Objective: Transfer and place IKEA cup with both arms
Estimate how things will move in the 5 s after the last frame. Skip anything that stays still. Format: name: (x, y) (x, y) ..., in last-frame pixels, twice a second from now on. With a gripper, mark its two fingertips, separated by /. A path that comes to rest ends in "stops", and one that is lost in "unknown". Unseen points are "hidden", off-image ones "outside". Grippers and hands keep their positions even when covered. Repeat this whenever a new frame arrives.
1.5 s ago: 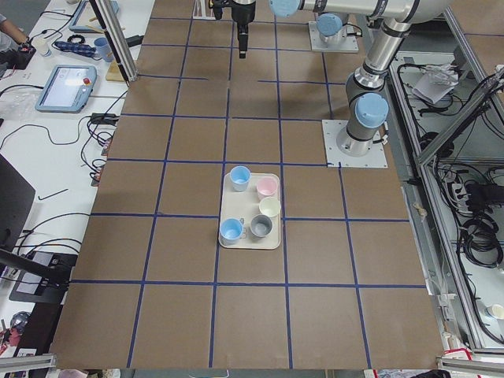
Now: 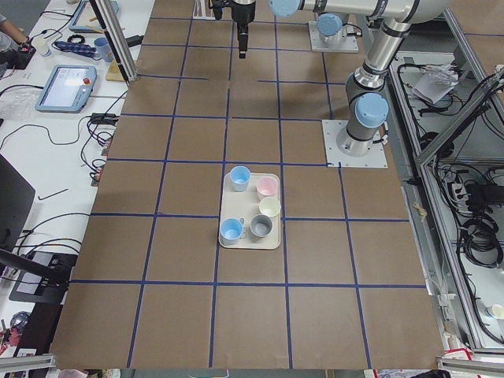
robot's left gripper: (242, 59)/(241, 43) (242, 59)/(241, 43) (242, 58)/(241, 42) (244, 51)/(241, 32) (247, 29)/(241, 3) outside outside outside outside outside outside

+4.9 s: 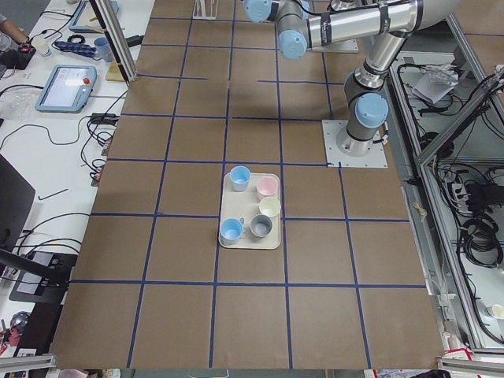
yellow cup: hidden hidden hidden hidden hidden (240, 51) (247, 104) (251, 154) (241, 183) (237, 197) (236, 206)
robot's left gripper: outside outside outside outside outside (238, 44)/(238, 43) (245, 96)/(245, 95) (254, 146)/(254, 146) (243, 177)/(243, 176) (239, 191)/(239, 190) (240, 195)/(241, 193)

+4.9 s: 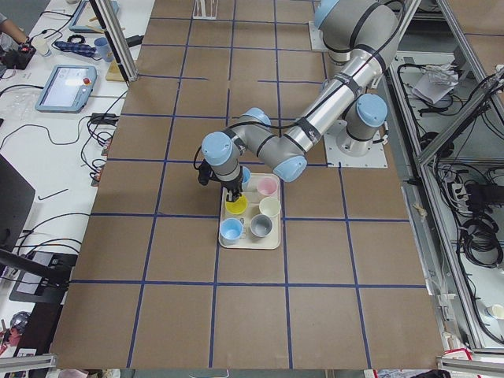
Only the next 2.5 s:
robot's left gripper: (240, 194)/(240, 193) (237, 198)/(240, 186) (227, 163)/(229, 144) (229, 93)/(228, 78) (240, 68)/(238, 53) (237, 65)/(237, 49)

